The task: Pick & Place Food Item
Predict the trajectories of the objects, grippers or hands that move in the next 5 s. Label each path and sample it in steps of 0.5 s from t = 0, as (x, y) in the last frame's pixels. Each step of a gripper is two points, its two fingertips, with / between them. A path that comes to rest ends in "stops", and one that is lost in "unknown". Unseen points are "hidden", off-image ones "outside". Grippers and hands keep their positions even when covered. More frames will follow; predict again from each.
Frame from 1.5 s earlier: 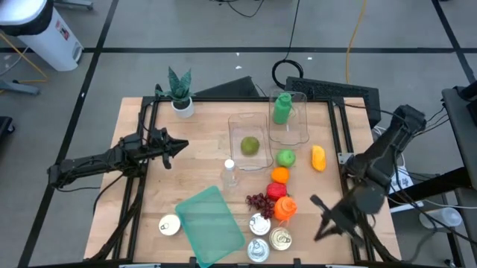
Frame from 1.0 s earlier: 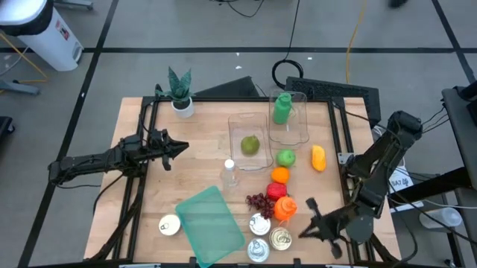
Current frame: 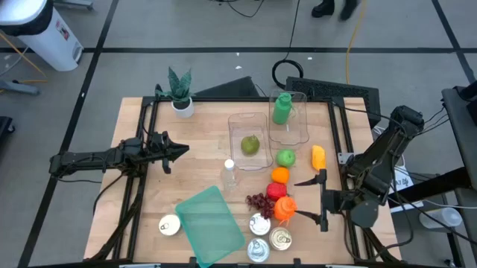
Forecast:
orange bottle: (284, 208) (284, 208) (284, 208) (284, 208) (284, 208) (284, 208) (285, 207) (288, 192) (290, 151) (288, 122) (282, 121)
robot's right gripper: (295, 210)/(295, 185) (292, 213)/(291, 188) (292, 210)/(291, 187) (289, 213)/(287, 190) (285, 214)/(284, 191) (283, 212)/(282, 191) (283, 207)/(282, 196) (291, 197)/(290, 184) (297, 137)/(301, 124) (284, 111)/(289, 101) (277, 113)/(282, 105)

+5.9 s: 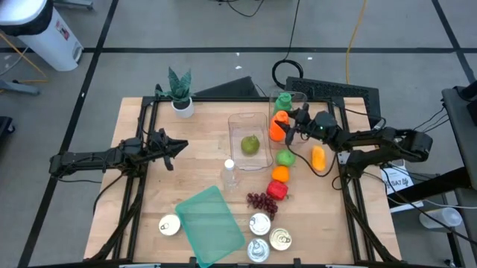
robot's left gripper: (188, 142)/(188, 144) (188, 142)/(188, 144) (188, 142)/(188, 144) (188, 145)/(189, 147) (194, 153)/(194, 156) (201, 187)/(201, 190) (232, 230)/(232, 234) (257, 230)/(258, 234) (263, 232)/(263, 236) (262, 234)/(263, 237) (263, 238)/(263, 242)
robot's right gripper: (275, 120)/(280, 112) (275, 124)/(282, 108) (279, 169)/(278, 146) (293, 224)/(289, 202) (292, 234)/(288, 212) (301, 244)/(293, 223) (307, 250)/(297, 231) (301, 256)/(294, 247) (292, 251)/(290, 248) (289, 248)/(285, 243) (287, 245)/(285, 242)

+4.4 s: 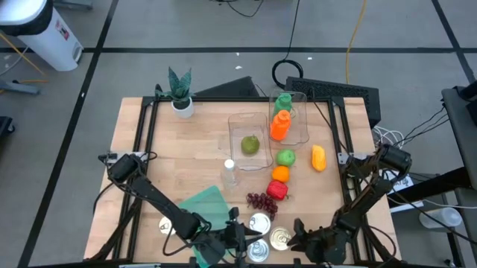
robot's left gripper: (262, 234)/(263, 237) (262, 236)/(263, 240) (265, 240)/(265, 244) (266, 238)/(265, 251) (276, 243)/(272, 263) (277, 237)/(275, 260) (278, 239)/(276, 263) (281, 240)/(279, 265) (280, 239)/(279, 264) (278, 233)/(280, 257) (276, 234)/(278, 260)
robot's right gripper: (290, 249)/(287, 245) (288, 246)/(285, 242) (286, 244)/(286, 244) (287, 244)/(287, 244) (285, 245)/(285, 245) (282, 242)/(282, 242) (280, 242)/(280, 242) (279, 244)/(279, 244) (280, 242)/(280, 242) (279, 237)/(279, 237) (308, 236)/(308, 236)

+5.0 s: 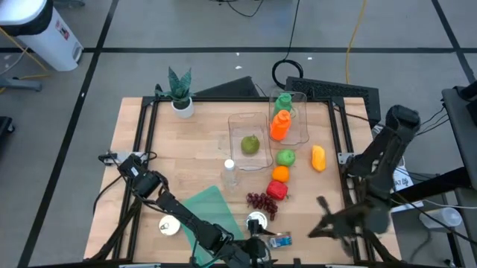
gold-topped can with blue label: (279, 240) (280, 239) (280, 239) (281, 239) (284, 237) (287, 235) (288, 234) (287, 234) (285, 233) (284, 233) (263, 228)
robot's left gripper: (276, 234)/(278, 260) (277, 232)/(279, 257) (279, 230)/(281, 255) (280, 224)/(282, 248) (281, 226)/(282, 244) (282, 230)/(282, 241) (282, 226)/(283, 242) (284, 225)/(285, 246) (283, 220)/(284, 241) (284, 225)/(285, 237) (287, 230)/(287, 242)
robot's right gripper: (308, 236)/(308, 236) (314, 231)/(314, 231) (314, 231)/(314, 231) (314, 231)/(314, 231) (313, 231)/(313, 231) (313, 230)/(313, 230) (313, 235)/(313, 235) (302, 234)/(302, 234) (296, 235)/(296, 235) stops

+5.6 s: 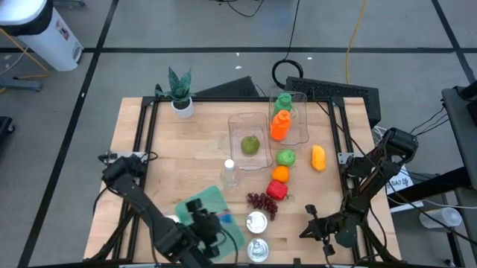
gold-topped can with blue label: (221, 219) (209, 213) (209, 211) (208, 211) (207, 210) (206, 209) (206, 208) (206, 207) (207, 208) (208, 210) (208, 212)
robot's left gripper: (216, 211)/(220, 222) (199, 208)/(203, 217) (199, 207)/(203, 215) (195, 202)/(199, 209) (195, 205)/(202, 220) (188, 207)/(196, 222) (192, 208)/(197, 216) (192, 206)/(197, 215) (193, 211)/(201, 225) (214, 231)/(218, 250) outside

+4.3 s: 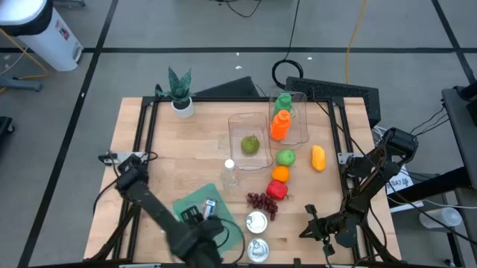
gold-topped can with blue label: (209, 208) (208, 211) (207, 214) (207, 214) (208, 214) (208, 214) (208, 214) (209, 215) (217, 212) (218, 213) (214, 206)
robot's left gripper: (200, 221)/(206, 236) outside outside (198, 217)/(197, 221) (195, 203)/(196, 206) (212, 240)/(211, 244) (200, 215)/(201, 217) (206, 214)/(207, 217) (216, 208)/(217, 211) (220, 214)/(221, 217) (222, 221)/(222, 223)

